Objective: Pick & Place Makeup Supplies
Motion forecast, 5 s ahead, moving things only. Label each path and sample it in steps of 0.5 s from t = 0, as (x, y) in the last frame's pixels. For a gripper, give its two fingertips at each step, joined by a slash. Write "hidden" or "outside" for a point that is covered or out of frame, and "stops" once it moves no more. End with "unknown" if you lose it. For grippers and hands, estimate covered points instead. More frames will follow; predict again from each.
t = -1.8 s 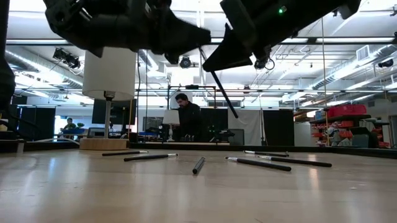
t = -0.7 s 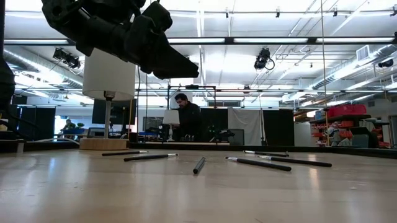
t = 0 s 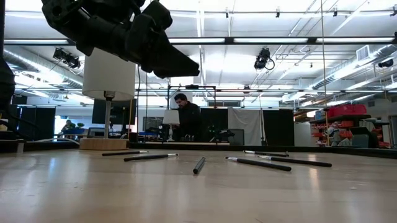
robot's left gripper: (198, 73)/(198, 67) (199, 71)/(199, 65) (199, 71)/(199, 65) (200, 69)/(200, 63) (200, 69)/(199, 63) (190, 88)/(191, 87) (189, 92)/(191, 91) stops
robot's right gripper: outside outside outside outside (299, 38)/(303, 44) (246, 91)/(256, 97) (258, 135)/(266, 135) (279, 162)/(285, 159) (274, 174)/(278, 172) (279, 174)/(279, 174) (265, 160)/(265, 160)

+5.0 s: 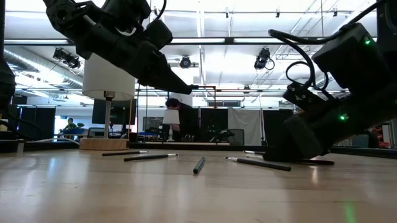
black makeup brush: (290, 160) hidden (221, 22) hidden hidden hidden hidden hidden (194, 56) (200, 155) (198, 162)
black makeup brush: (199, 165) (199, 165) (199, 165) (199, 165) (199, 165) (199, 165) (199, 165) (199, 165) (199, 165) (198, 165) (176, 165)
robot's left gripper: (190, 91)/(190, 90) (186, 74)/(181, 70) (188, 28)/(178, 19) outside outside outside outside outside (186, 22)/(185, 22) (189, 35)/(189, 35) (186, 60)/(186, 59)
robot's right gripper: (265, 160)/(265, 160) (234, 81)/(234, 81) (196, 5)/(196, 6) outside outside outside outside outside (184, 44)/(189, 48) (202, 71)/(210, 77) (211, 81)/(217, 85)

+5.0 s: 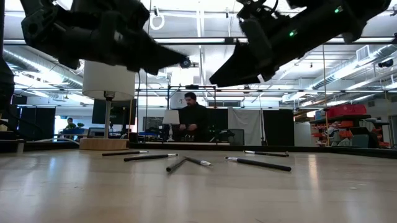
black makeup brush: (198, 162) (198, 161) (203, 160) (209, 160) (214, 160) (220, 160) (225, 160) (223, 159) (213, 154) (214, 146) (214, 103)
black makeup brush: (176, 165) (189, 165) (193, 165) (196, 165) stops
black makeup brush: (258, 164) (258, 164) (258, 164) (260, 163) (270, 163) (279, 163) (290, 163) (305, 162) (319, 162) (336, 162) (355, 163)
robot's left gripper: (186, 60)/(186, 59) (207, 110)/(196, 109) (205, 144)/(191, 147) (208, 164)/(196, 167) (208, 161)/(203, 161) (226, 159)/(218, 162) (223, 176)/(219, 177) (218, 175)/(218, 175) (221, 153)/(220, 153) (223, 147)/(222, 146) (231, 106)/(230, 106)
robot's right gripper: (211, 81)/(217, 85) (246, 63)/(247, 72) (260, 79)/(262, 89) (256, 65)/(257, 77) (255, 63)/(256, 75) (255, 63)/(256, 75) (254, 60)/(255, 73) (263, 47)/(261, 64) (265, 48)/(263, 65) (266, 52)/(264, 68) (278, 118)/(283, 124)

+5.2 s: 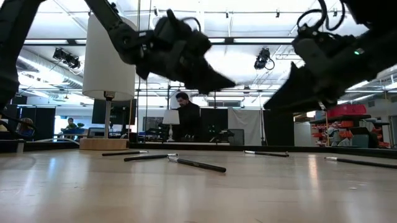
black makeup brush: (214, 85) (225, 37) (228, 33) (228, 33) (227, 35) (228, 38) (235, 36) (244, 23) hidden hidden hidden
black makeup brush: (362, 163) (383, 164) (394, 162) (396, 161) hidden hidden hidden hidden hidden hidden hidden
robot's left gripper: (233, 84)/(233, 83) (234, 33)/(234, 32) (235, 28)/(235, 27) (235, 28)/(235, 27) (235, 28)/(235, 27) (235, 27)/(234, 24) (223, 30)/(219, 20) (195, 62)/(193, 58) (200, 59)/(197, 53) (208, 84)/(206, 80) (217, 92)/(218, 87)
robot's right gripper: (264, 107)/(271, 112) (245, 54)/(255, 64) (242, 19)/(249, 32) (242, 21)/(248, 29) (241, 22)/(242, 23) (241, 23)/(241, 23) (247, 28)/(247, 28) outside outside outside outside

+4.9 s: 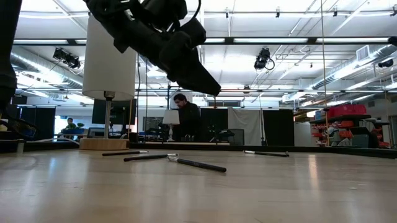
robot's left gripper: (217, 92)/(218, 88) (217, 92)/(218, 87) (217, 92)/(218, 87) (217, 92)/(218, 88) (216, 94)/(217, 89) (211, 91)/(212, 88) (166, 91)/(167, 92) (111, 125)/(116, 124) (113, 136)/(121, 132) (117, 132)/(126, 129) (123, 145)/(132, 144)
robot's right gripper: outside outside outside outside outside outside outside/(293, 4) (211, 70)/(218, 72) (163, 93)/(170, 96) stops

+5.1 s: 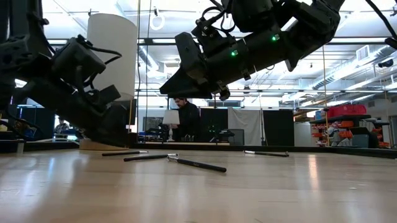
black makeup brush: (125, 153) (124, 153) (122, 152) (122, 152) (123, 153) (127, 146) (138, 96) (140, 66) (141, 55) stops
robot's left gripper: (126, 145)/(135, 144) (132, 155)/(140, 157) (129, 163)/(132, 164) (131, 164)/(131, 164) (142, 158)/(142, 158) (150, 147)/(150, 146) (164, 91)/(164, 91) (164, 56)/(163, 54) (165, 44)/(165, 43) stops
robot's right gripper: (161, 91)/(168, 94) (161, 91)/(168, 95) (162, 93)/(169, 96) (164, 97)/(171, 100) (180, 110)/(187, 112) (183, 115)/(189, 117) (192, 99)/(196, 106) (169, 43)/(175, 56) (169, 33)/(171, 42) (163, 31)/(165, 35) (163, 35)/(163, 36)

